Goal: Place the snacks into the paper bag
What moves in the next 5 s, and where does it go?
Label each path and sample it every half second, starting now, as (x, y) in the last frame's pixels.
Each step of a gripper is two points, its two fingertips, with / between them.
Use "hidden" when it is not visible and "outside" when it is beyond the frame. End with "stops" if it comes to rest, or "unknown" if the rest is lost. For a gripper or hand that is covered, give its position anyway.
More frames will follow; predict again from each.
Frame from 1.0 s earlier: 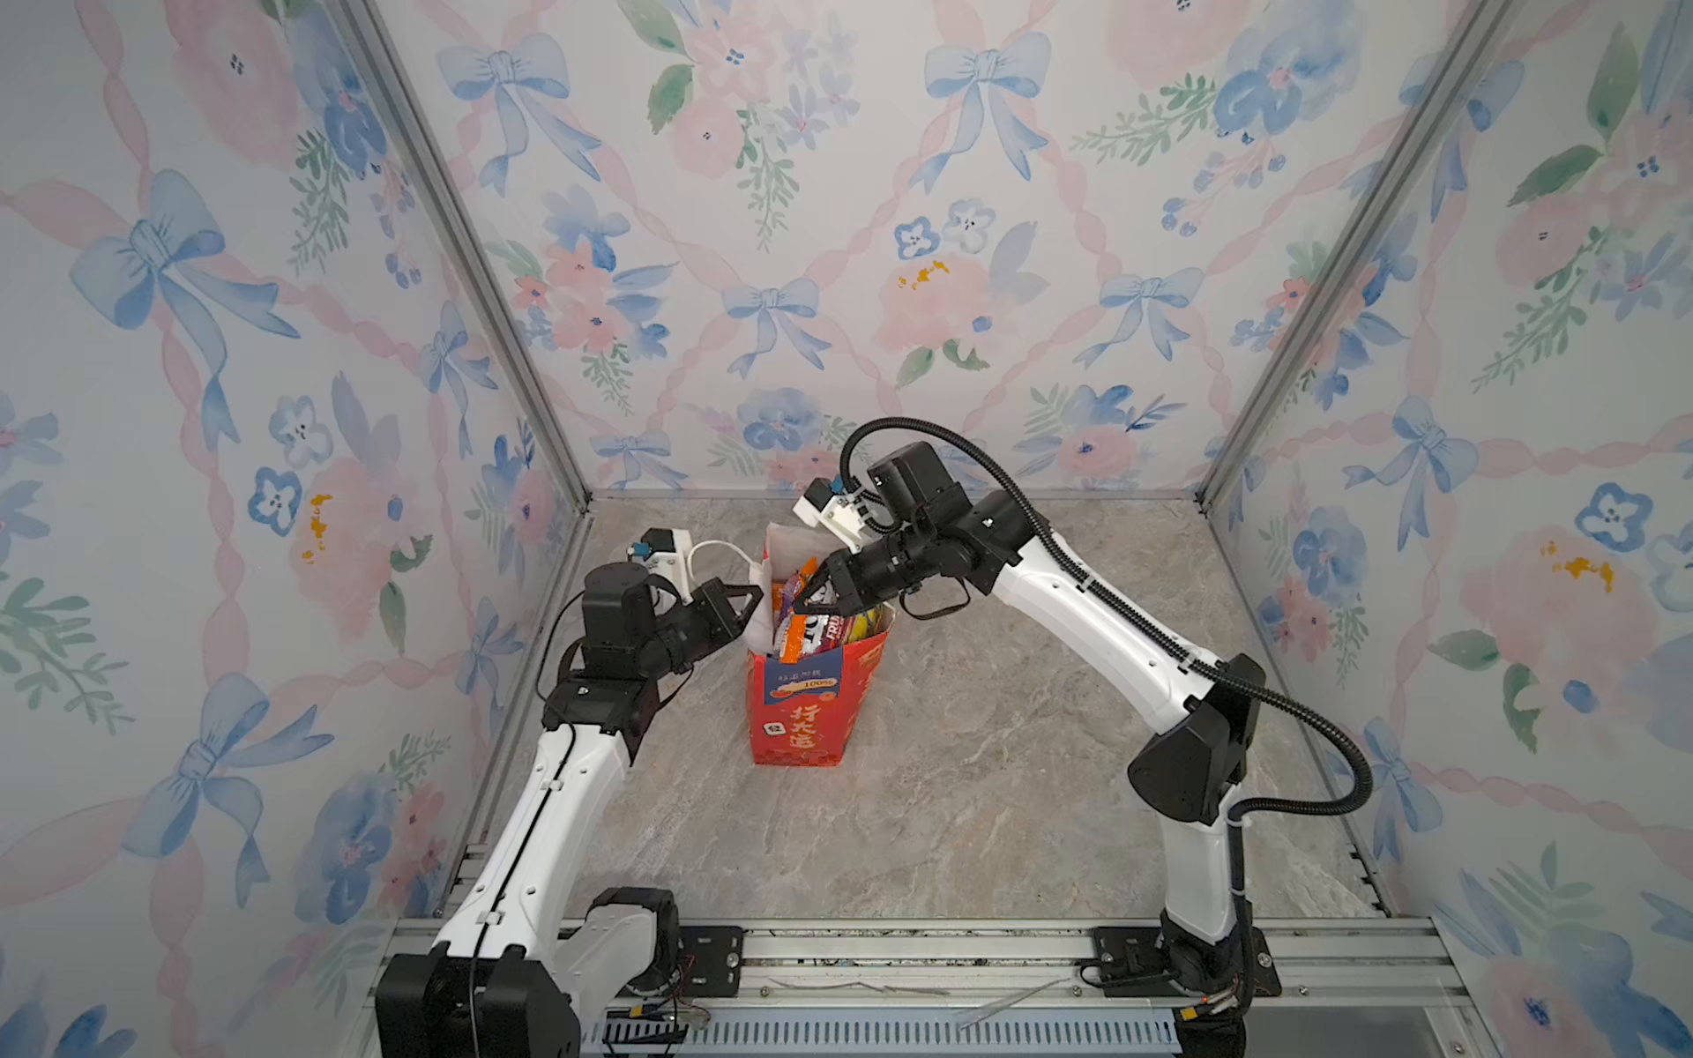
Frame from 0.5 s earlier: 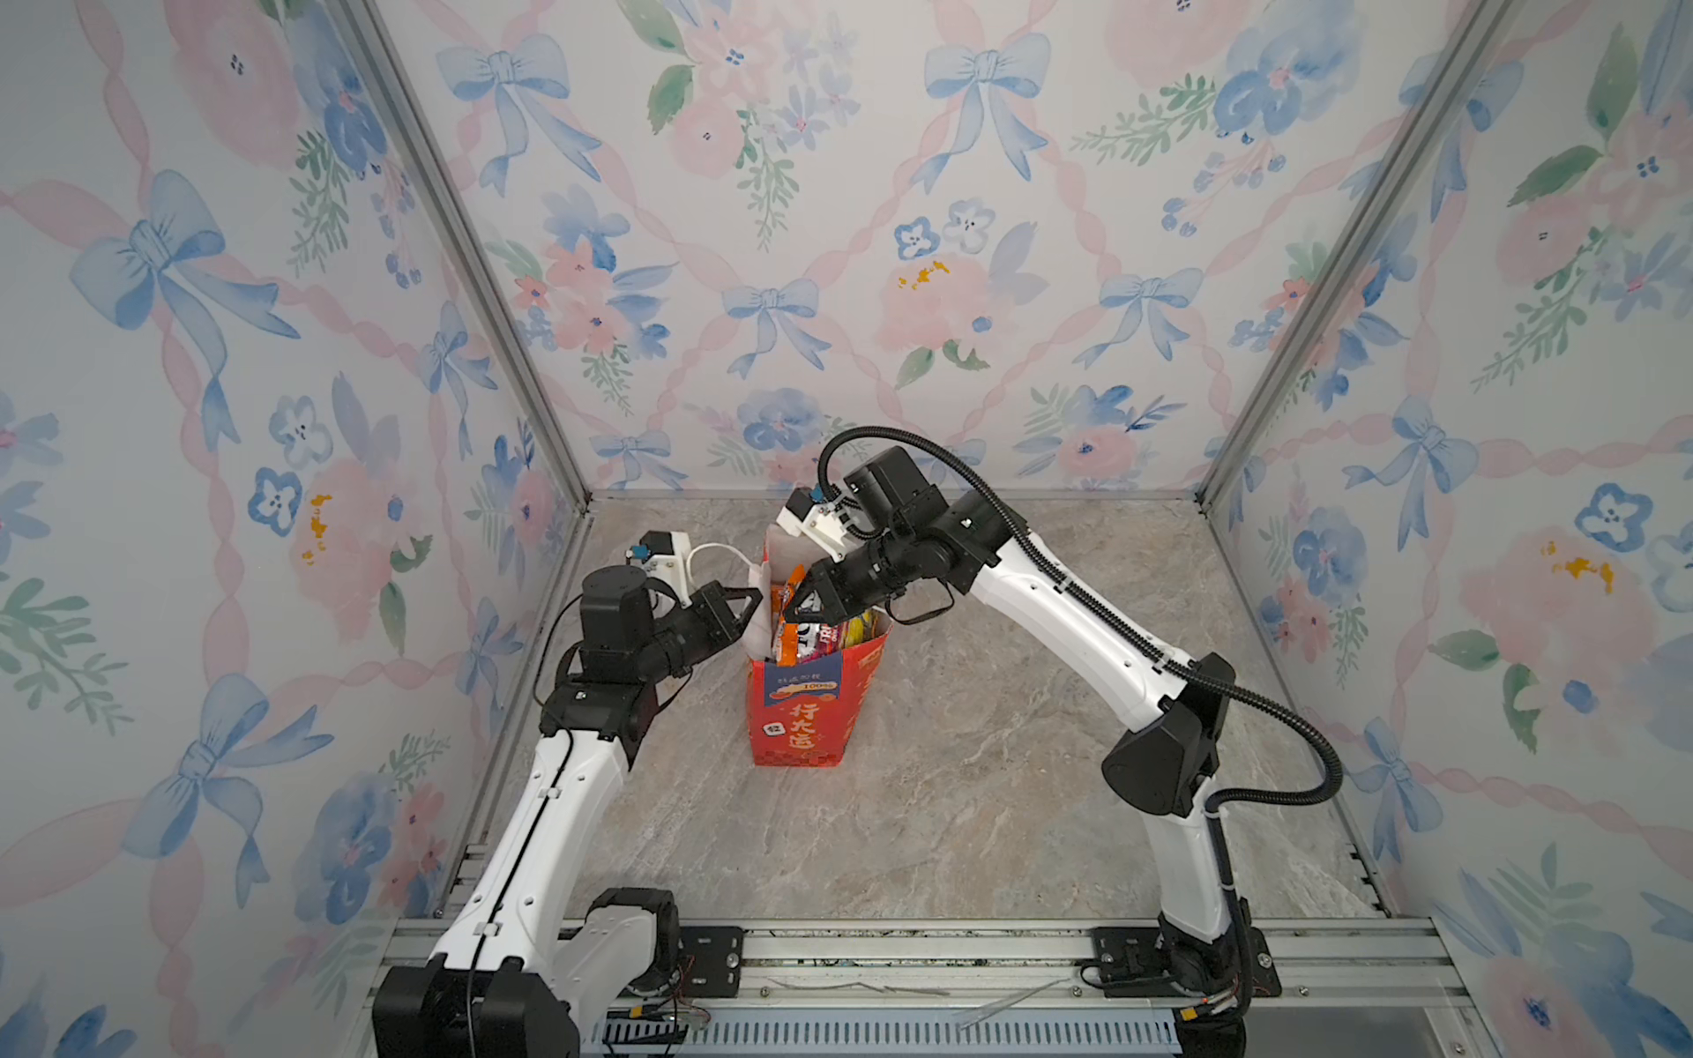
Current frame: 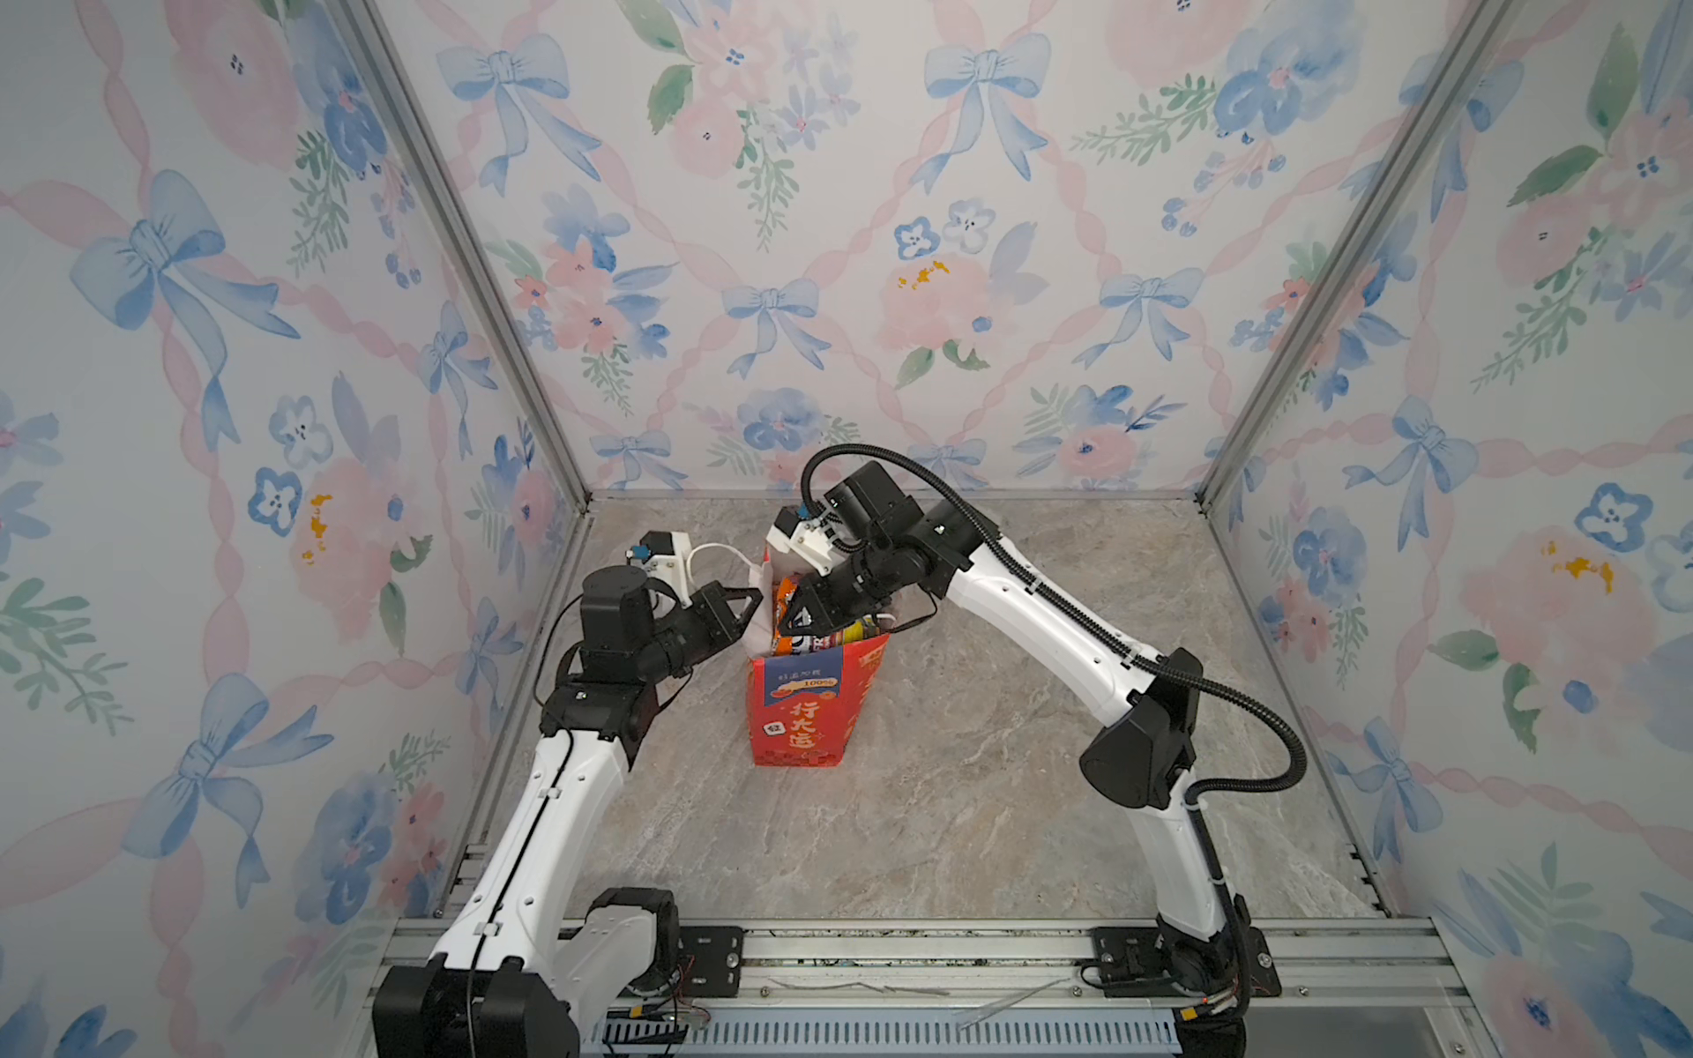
robot's left gripper: (758, 592)/(758, 592) (756, 592)/(756, 592) (756, 592)/(756, 592) (750, 596)/(750, 596) (746, 594)/(753, 589) (740, 591)/(756, 581) (695, 578)/(743, 557) (602, 566)/(671, 540) (602, 616)/(677, 603) (606, 660)/(678, 645) (599, 665)/(670, 649)
robot's right gripper: (780, 632)/(781, 632) (775, 633)/(789, 627) (801, 610)/(818, 600) (865, 583)/(889, 568) (940, 582)/(968, 576) (944, 578)/(972, 576) (970, 565)/(1002, 563) (1050, 534)/(1095, 532) (1084, 569)/(1142, 568) (1083, 599)/(1139, 596) (1100, 619)/(1158, 621)

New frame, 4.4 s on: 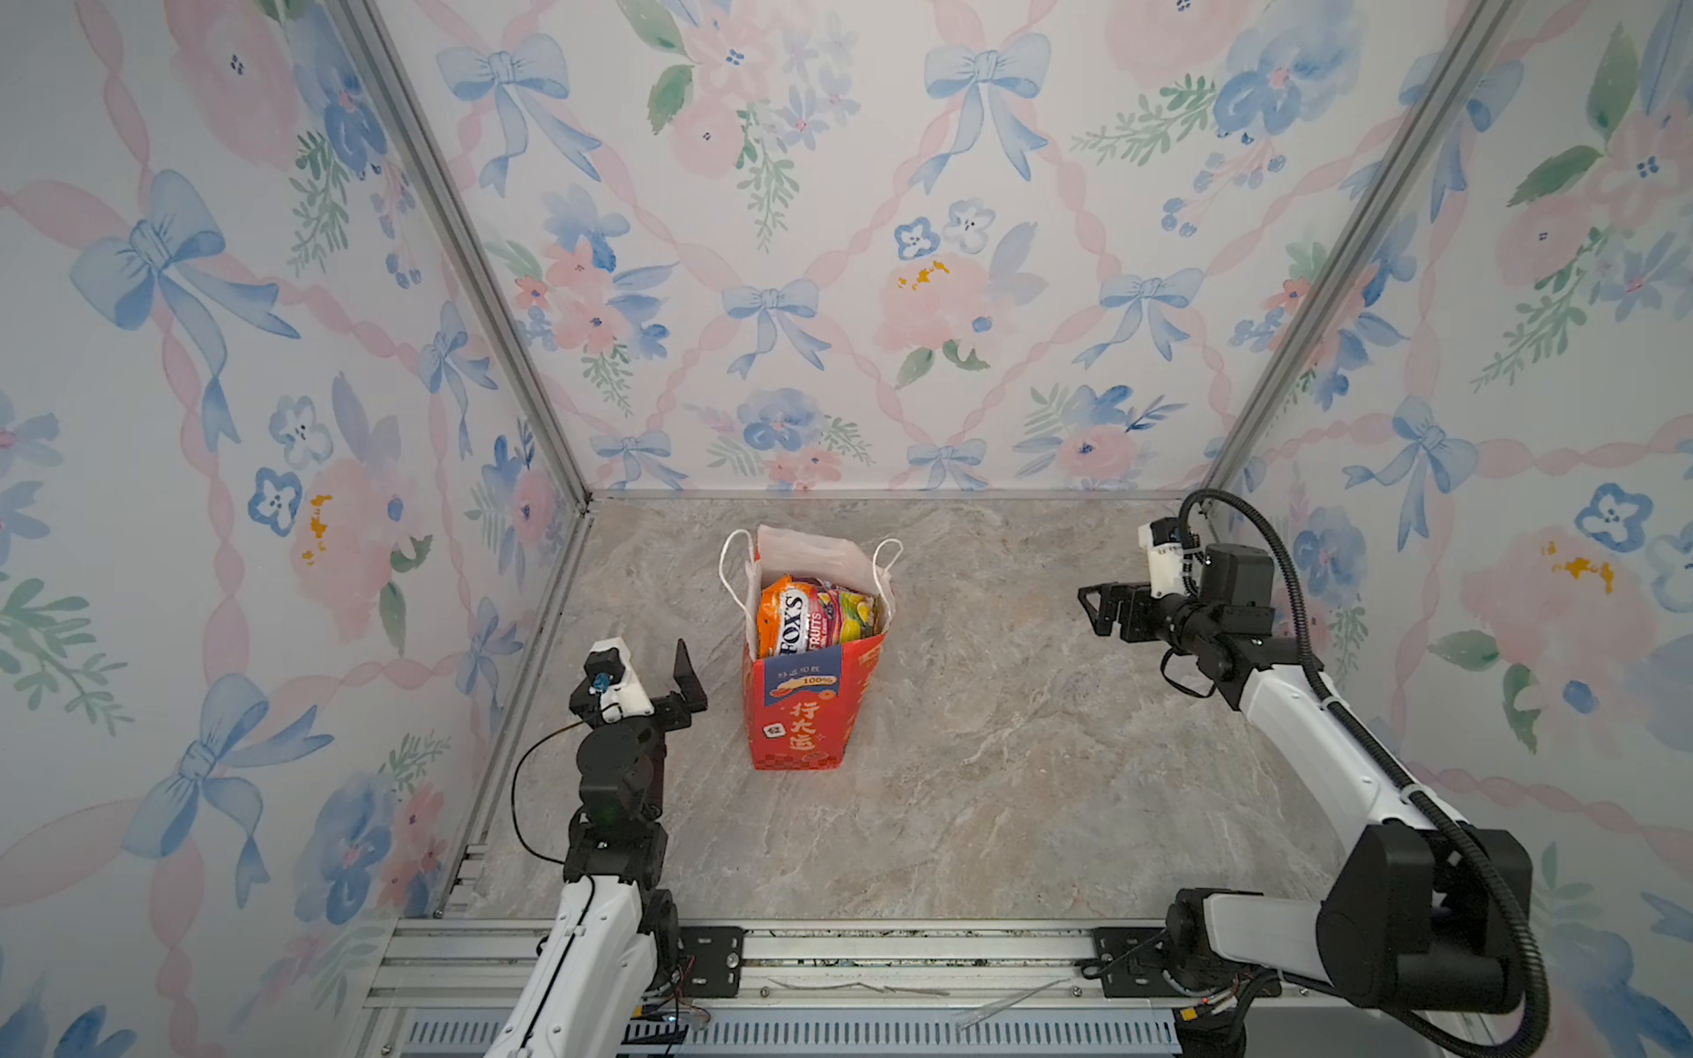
robot's left gripper: (607, 654)/(679, 640) (599, 665)/(670, 649) (607, 665)/(676, 652) (636, 663)/(700, 656) (649, 633)/(712, 630) stops
robot's right gripper: (1082, 593)/(1138, 591) (1101, 618)/(1159, 620) (1067, 654)/(1125, 650) (1079, 640)/(1141, 639) stops

